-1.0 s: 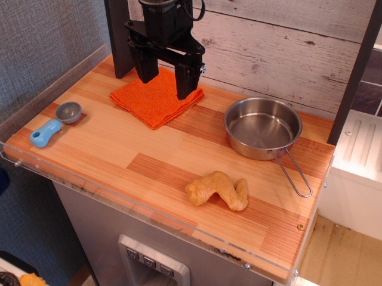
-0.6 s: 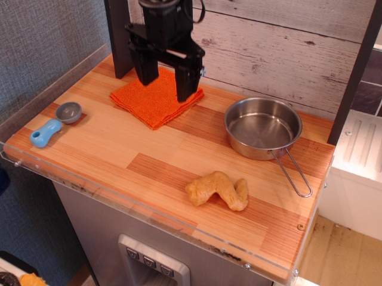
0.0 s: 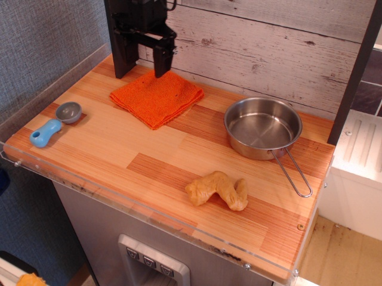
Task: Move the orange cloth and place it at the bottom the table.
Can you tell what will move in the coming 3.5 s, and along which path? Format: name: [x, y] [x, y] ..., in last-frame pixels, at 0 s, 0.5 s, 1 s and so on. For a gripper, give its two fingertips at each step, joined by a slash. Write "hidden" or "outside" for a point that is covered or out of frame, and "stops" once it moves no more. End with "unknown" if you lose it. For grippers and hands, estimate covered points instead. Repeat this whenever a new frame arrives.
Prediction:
orange cloth: [157, 97] [157, 97] [157, 97] [159, 104] [164, 138] [139, 162] [146, 169] [146, 169]
black robot gripper: [128, 66]/[160, 76] [132, 77]/[160, 88] [137, 91]/[164, 102] [138, 97]/[165, 111] [141, 128]/[171, 144] [113, 159]/[145, 174] [127, 139]/[162, 157] [122, 110]/[158, 126]

